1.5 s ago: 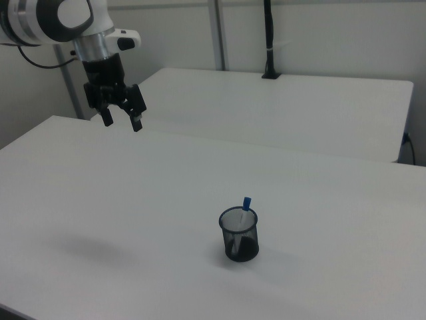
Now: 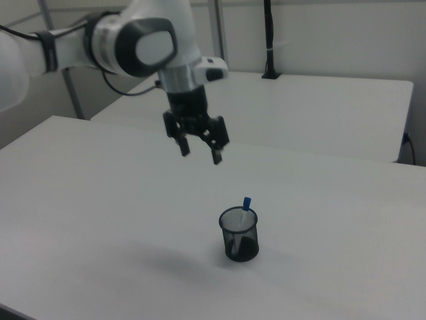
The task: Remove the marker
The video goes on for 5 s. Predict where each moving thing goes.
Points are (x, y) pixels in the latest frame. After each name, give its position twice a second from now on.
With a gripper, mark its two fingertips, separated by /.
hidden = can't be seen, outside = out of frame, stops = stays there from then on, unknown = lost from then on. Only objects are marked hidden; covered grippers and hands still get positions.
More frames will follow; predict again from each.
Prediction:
white marker with blue cap: (241, 226) (241, 226) (241, 226) (241, 226) (242, 225) (242, 225) (241, 219) (221, 203) (176, 194) (132, 185) (116, 190)
gripper: (217, 162)/(188, 155) (253, 187)/(226, 179) (258, 194)/(236, 188) (258, 204)/(238, 197) (253, 207)/(243, 204) (251, 206)/(245, 205) (250, 200)/(245, 198) (240, 174)/(234, 173) (211, 150)/(206, 149) (144, 156)/(139, 155) (112, 182)/(107, 181)

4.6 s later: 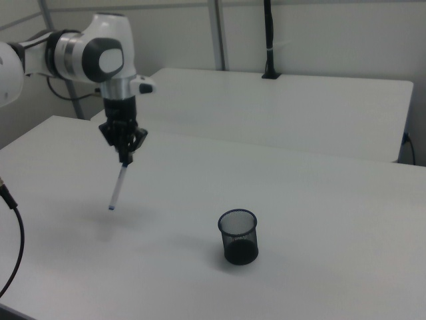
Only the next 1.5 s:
white marker with blue cap: (119, 182) (115, 193) (111, 205) (107, 214)
gripper: (129, 164)/(124, 163) (112, 187)/(107, 186) (123, 201)/(113, 199) (139, 171)/(117, 165)

